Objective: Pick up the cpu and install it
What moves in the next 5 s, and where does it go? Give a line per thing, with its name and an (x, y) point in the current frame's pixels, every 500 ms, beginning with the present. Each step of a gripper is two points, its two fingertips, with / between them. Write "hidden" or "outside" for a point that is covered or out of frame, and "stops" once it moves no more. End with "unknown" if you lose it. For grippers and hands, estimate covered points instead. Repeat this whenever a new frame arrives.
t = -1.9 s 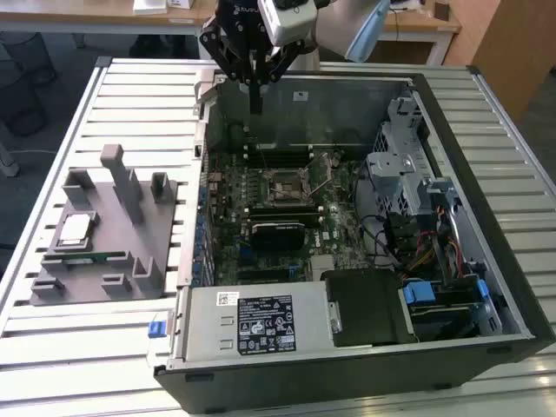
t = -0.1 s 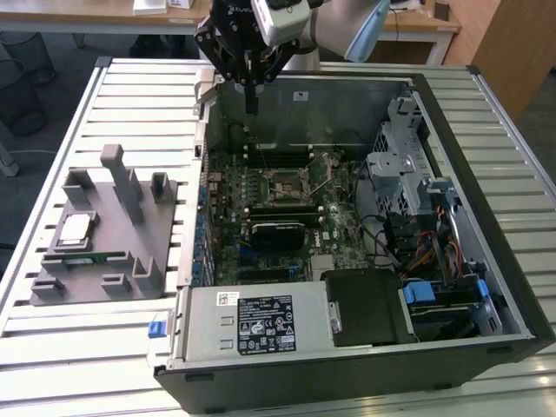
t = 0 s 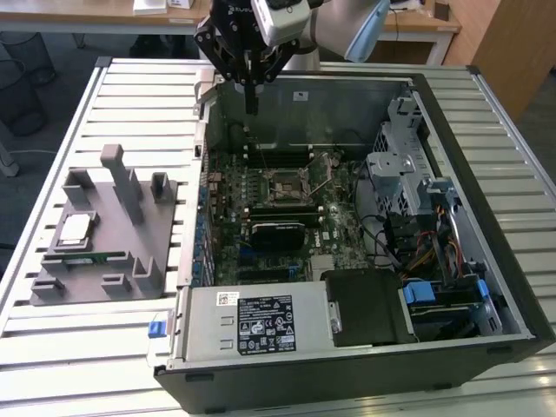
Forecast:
black two-finger robot gripper: (249, 114)/(255, 114) (247, 114)/(252, 114) (245, 114)/(250, 114) (243, 114)/(248, 114) (241, 114)/(246, 114) (239, 114)/(245, 114) (238, 115)/(243, 115) (237, 115)/(242, 115) stops

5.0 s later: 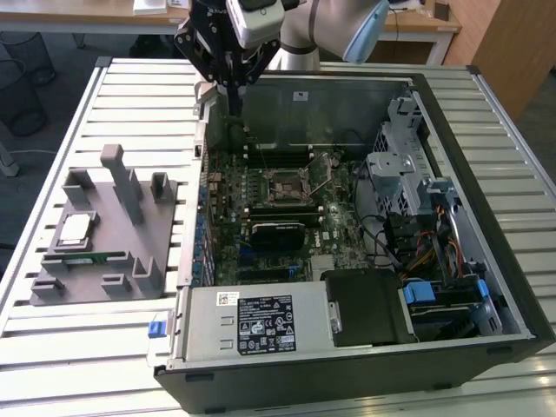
black two-finger robot gripper: (233, 115)/(238, 115) (230, 115)/(235, 115) (227, 116)/(232, 116) (223, 116)/(228, 116) (219, 116)/(224, 116) (214, 116)/(220, 116) (210, 116)/(215, 116) (204, 116)/(210, 116) (199, 116)/(204, 116) (194, 116)/(199, 116) (188, 116)/(193, 116)

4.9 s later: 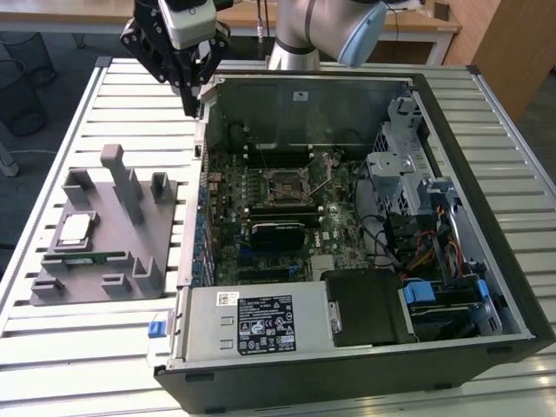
black two-finger robot gripper: (189, 116)/(195, 116) (184, 116)/(189, 116) (178, 116)/(183, 116) (172, 116)/(178, 116) (167, 116)/(172, 116) (161, 117)/(166, 117) (154, 117)/(160, 117) (148, 117)/(153, 117) (142, 117)/(147, 117) (134, 118)/(139, 117) (126, 118)/(131, 117)

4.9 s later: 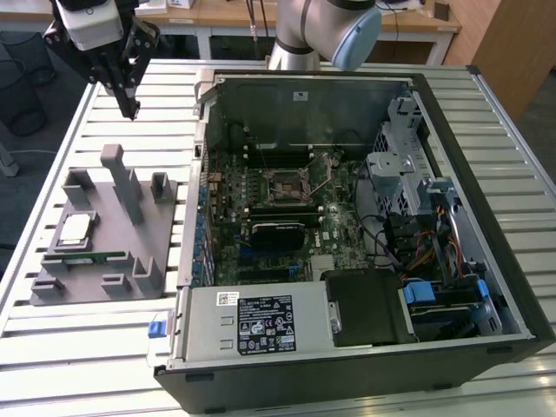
black two-finger robot gripper: (128, 118)/(133, 117) (118, 119)/(123, 118) (109, 119)/(114, 118) (100, 119)/(105, 119) (92, 120)/(97, 119) (85, 120)/(91, 119) (78, 120)/(84, 120) (70, 121)/(75, 120) (61, 121)/(66, 120) (51, 121)/(56, 121) (42, 122)/(47, 121)

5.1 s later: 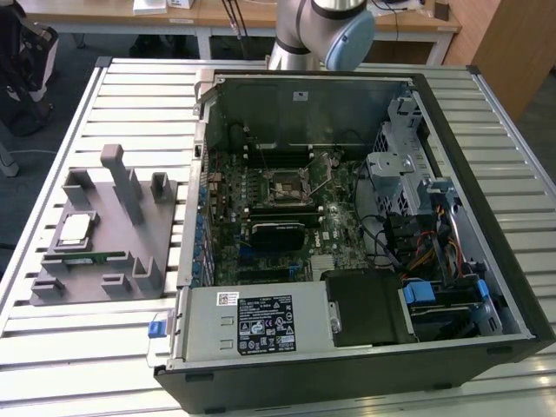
black two-finger robot gripper: (40, 122)/(45, 121) (31, 122)/(37, 121) (23, 122)/(29, 122) (17, 122)/(22, 122) (10, 123)/(15, 122) (5, 123)/(10, 122) (2, 124)/(8, 123) (2, 125)/(7, 124) (3, 127)/(8, 126) (6, 130)/(11, 128) (9, 132)/(13, 130)

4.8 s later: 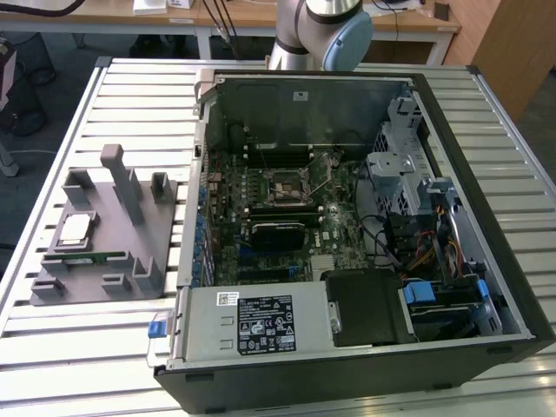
black two-finger robot gripper: (8, 131)/(12, 129) (11, 134)/(15, 132) (14, 137)/(18, 135) (17, 139)/(21, 137) (20, 142)/(24, 140) (27, 146)/(30, 143) (34, 151)/(38, 148) (42, 155)/(45, 152) (50, 160)/(53, 156) (54, 166)/(56, 162) (57, 172)/(60, 168)

